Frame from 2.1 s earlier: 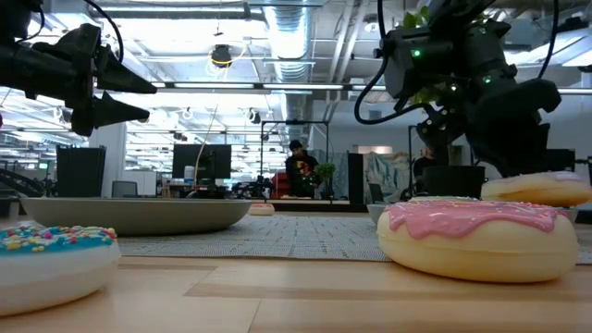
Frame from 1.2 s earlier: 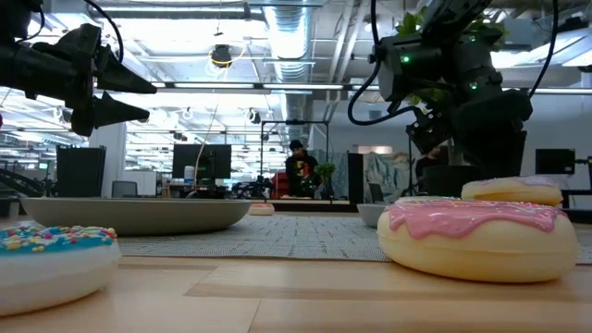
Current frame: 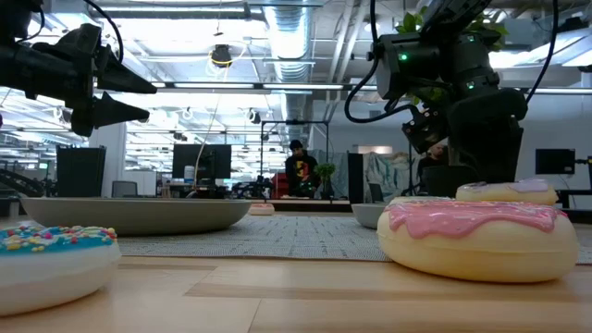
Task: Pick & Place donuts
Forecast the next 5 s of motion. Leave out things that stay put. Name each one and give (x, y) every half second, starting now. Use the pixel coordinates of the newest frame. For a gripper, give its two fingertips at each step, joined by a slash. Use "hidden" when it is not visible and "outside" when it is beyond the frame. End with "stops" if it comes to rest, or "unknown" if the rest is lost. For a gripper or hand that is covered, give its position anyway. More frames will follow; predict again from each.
purple frosted donut: (506, 195) (492, 194) (477, 194) stops
light gray plate: (449, 219) (437, 218) (424, 218) stops
pale green-striped donut: (423, 207) (413, 206) (403, 206) stops
robot's right gripper: (503, 205)/(501, 207) (484, 198)/(483, 199) (465, 191)/(464, 192) (452, 161)/(452, 167) (453, 71)/(443, 95) (477, 48)/(449, 81) (470, 90)/(443, 122) (462, 121)/(434, 155) (449, 171)/(422, 191) (440, 177)/(416, 192) (457, 200)/(430, 210)

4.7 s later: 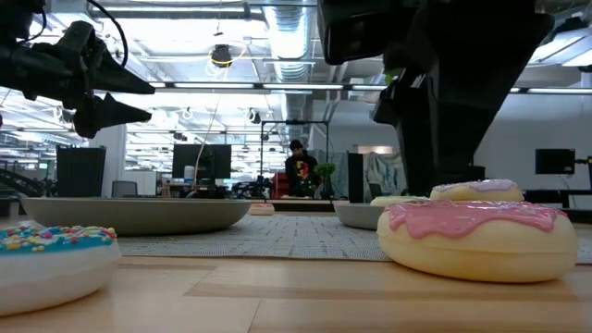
large pink frosted donut: (477, 240) (477, 240) (477, 240) (476, 240) (481, 241) (487, 241) (472, 196) (429, 128) (388, 128) (381, 148) (386, 166)
robot's right gripper: (445, 176)/(419, 192) (455, 204)/(428, 212) (448, 209)/(424, 212) (465, 209)/(435, 212) (482, 256)/(447, 247) (474, 267)/(445, 258) (457, 232)/(441, 231) (416, 140)/(406, 145) (380, 141)/(380, 139) (376, 147)/(376, 148) (397, 181)/(396, 179)

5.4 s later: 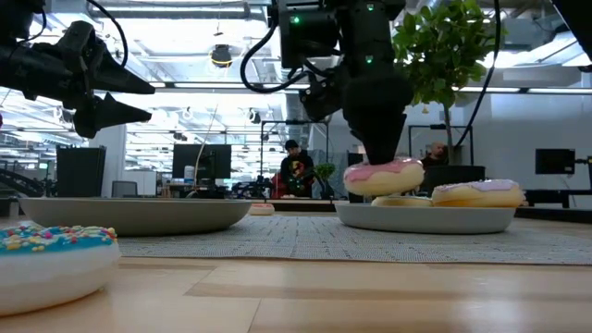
large pink frosted donut: (384, 177) (386, 180) (380, 190) stops
robot's left gripper: (151, 117)/(154, 95) (151, 117)/(154, 95) (151, 117)/(154, 95) (151, 117)/(154, 95) (151, 117)/(154, 95) (153, 113)/(156, 89) (156, 101)/(156, 74) (158, 74)/(157, 44) (170, 45)/(173, 17) (213, 31)/(226, 11) (260, 76)/(274, 60)
robot's right gripper: (384, 182)/(382, 182) (386, 182)/(382, 182) (382, 182)/(378, 182) (381, 146)/(379, 150) (369, 90)/(371, 102) (369, 47)/(372, 58) (378, 61)/(380, 73) (414, 66)/(414, 80) (428, 72)/(428, 88) (439, 78)/(438, 96) (454, 63)/(449, 84)

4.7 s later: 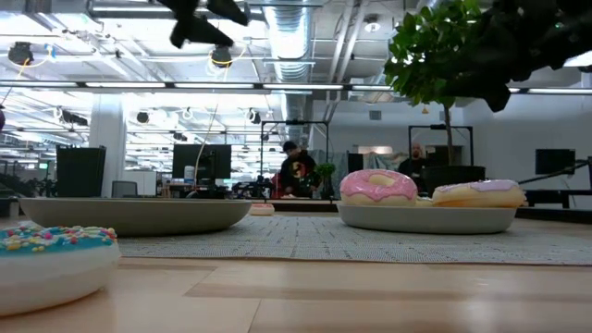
robot's left gripper: (235, 44)/(248, 25) (271, 99)/(285, 85) (275, 141)/(289, 129) (265, 146)/(276, 139) (267, 150)/(275, 146) (257, 180)/(269, 178) (248, 198)/(260, 199) (251, 203)/(264, 203) (252, 200)/(267, 200) stops
robot's right gripper: (444, 72)/(441, 92) (459, 68)/(454, 89) (465, 91)/(459, 112) (457, 105)/(455, 122) stops

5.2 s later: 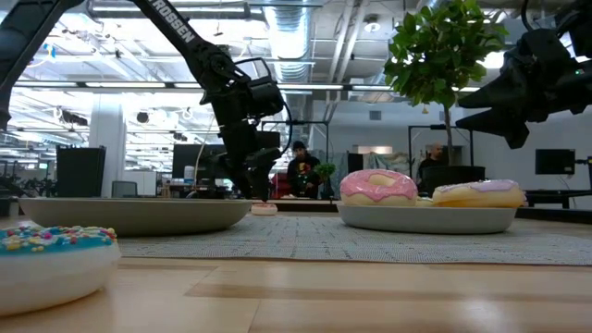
small pink donut: (264, 209) (264, 209) (264, 209) (264, 209) (265, 209) (265, 209) (265, 209) (265, 209) (265, 209) (265, 209) (252, 196)
robot's left gripper: (251, 197)/(266, 200) (251, 198)/(265, 201) (250, 199)/(265, 203) (250, 205)/(266, 209) (253, 208)/(269, 211) (257, 206)/(266, 207) (257, 200)/(265, 200) (253, 201)/(266, 201) (248, 210)/(263, 213) (251, 215)/(263, 216) (256, 214)/(261, 213)

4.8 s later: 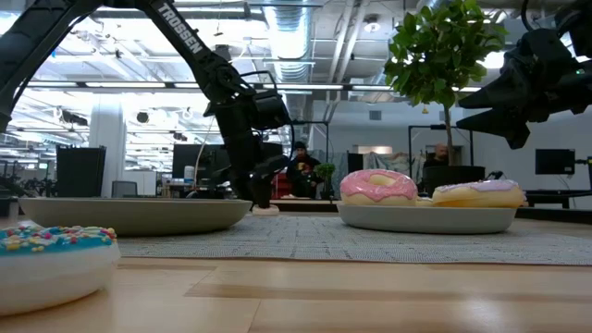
small pink donut: (265, 209) (232, 177) (197, 150) (200, 161) (206, 195) (208, 207) stops
robot's left gripper: (255, 215)/(262, 216) (248, 193)/(253, 192) (194, 158)/(199, 153) (200, 165)/(205, 162) (202, 189)/(209, 187) (199, 183)/(209, 179) (123, 139)/(129, 147) (77, 166)/(89, 169) (79, 192)/(91, 195) (84, 198)/(96, 200) (84, 216)/(94, 220)

